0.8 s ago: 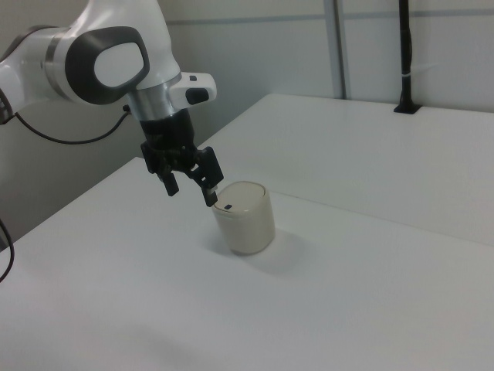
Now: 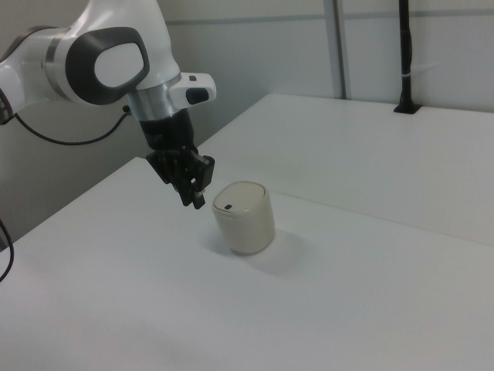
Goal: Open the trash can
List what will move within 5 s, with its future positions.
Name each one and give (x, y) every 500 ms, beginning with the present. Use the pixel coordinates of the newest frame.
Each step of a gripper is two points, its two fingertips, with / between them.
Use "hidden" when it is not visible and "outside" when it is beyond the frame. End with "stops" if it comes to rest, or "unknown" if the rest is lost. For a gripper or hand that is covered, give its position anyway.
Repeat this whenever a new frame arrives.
cream trash can lid: (240, 196) (240, 196) (240, 196) (240, 197) (240, 197) (241, 193) (243, 182) (245, 170) stops
gripper: (202, 206)/(190, 203) (204, 204)/(204, 204) (219, 204)/(218, 204) (236, 202)/(235, 202) (230, 202)/(229, 202) (230, 201)/(230, 201) (222, 172)/(222, 172) (199, 187)/(199, 187) (193, 195)/(192, 195) (203, 203)/(184, 198) (210, 201)/(175, 192)

